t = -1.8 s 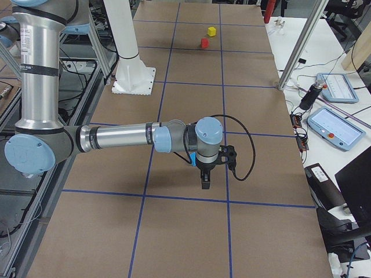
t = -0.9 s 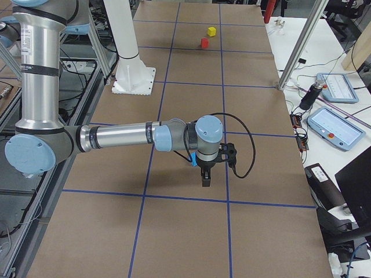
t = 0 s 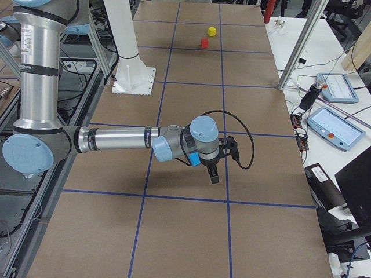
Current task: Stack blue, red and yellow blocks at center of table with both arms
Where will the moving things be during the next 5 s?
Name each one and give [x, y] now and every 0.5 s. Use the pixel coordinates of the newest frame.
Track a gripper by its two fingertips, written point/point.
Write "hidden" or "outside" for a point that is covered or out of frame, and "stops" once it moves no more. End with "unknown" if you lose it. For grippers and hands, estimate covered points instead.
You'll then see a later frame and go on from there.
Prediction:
blue block: [194, 159] [194, 159] [194, 159] [194, 159] [194, 159] [195, 158] [204, 144] [210, 116] [215, 91] [209, 84] [206, 81]
robot's right gripper: [210, 161]/[215, 180] [204, 148]/[212, 165] [194, 146]/[202, 161] [192, 150]/[200, 165] [191, 153]/[198, 166] [191, 154]/[197, 164] [203, 141]/[207, 148] [214, 108]/[216, 115] [214, 86]/[214, 92] [206, 79]/[206, 84] [204, 79]/[205, 84]

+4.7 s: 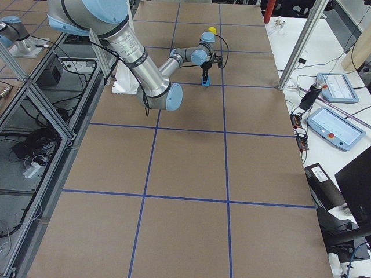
robot's left gripper: outside outside outside outside [218, 6]/[211, 9] [215, 17]/[212, 22] [208, 31]/[208, 36] [204, 37]/[204, 43] [205, 40]/[205, 46] [204, 43]/[204, 48] [204, 40]/[203, 44]
robot's right gripper: [205, 79]/[205, 84] [205, 79]/[205, 84] [217, 70]/[217, 80] [239, 83]/[243, 94] [249, 116]/[258, 131] [242, 148]/[254, 164] [231, 170]/[242, 190] [229, 173]/[240, 192] [228, 175]/[239, 194] [228, 176]/[239, 195] [226, 177]/[237, 197]

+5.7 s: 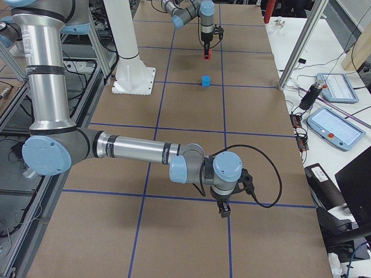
red block: [208, 54] [209, 66] [208, 70] [207, 73] stops
robot's left gripper: [207, 54]/[206, 59] [209, 66]/[208, 71] [208, 73]/[207, 78] [206, 74]/[206, 79] [206, 74]/[205, 79] [206, 74]/[206, 79] [206, 74]/[206, 79] [206, 73]/[206, 80] [209, 69]/[208, 77] [214, 47]/[211, 55] [219, 23]/[212, 29]
robot's right gripper: [215, 191]/[222, 211] [212, 195]/[218, 217] stops

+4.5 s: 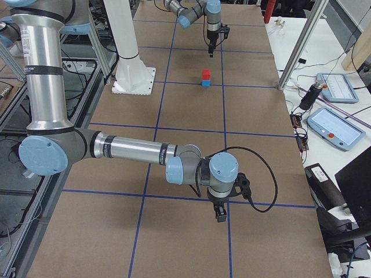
yellow block: hidden hidden hidden [212, 32] [212, 32] [212, 32] [212, 32] [214, 33] [215, 38] [210, 54] [207, 60]
robot's left gripper: [214, 50]/[211, 58] [219, 24]/[213, 31] [217, 20]/[209, 24] [217, 23]/[209, 27] [216, 25]/[208, 30] [214, 30]/[206, 34] [212, 32]/[207, 35] [212, 34]/[208, 36] [215, 40]/[213, 42] [207, 56]/[207, 59] [202, 64]/[201, 69]

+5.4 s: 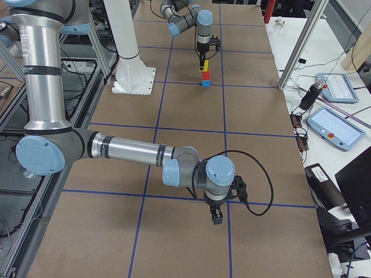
robot's left gripper: [202, 66]/[201, 71] [203, 66]/[203, 71] [203, 68]/[204, 73] [204, 68]/[204, 74] [205, 68]/[205, 74] [207, 61]/[206, 69] [211, 39]/[208, 46] [217, 10]/[212, 16] outside outside outside

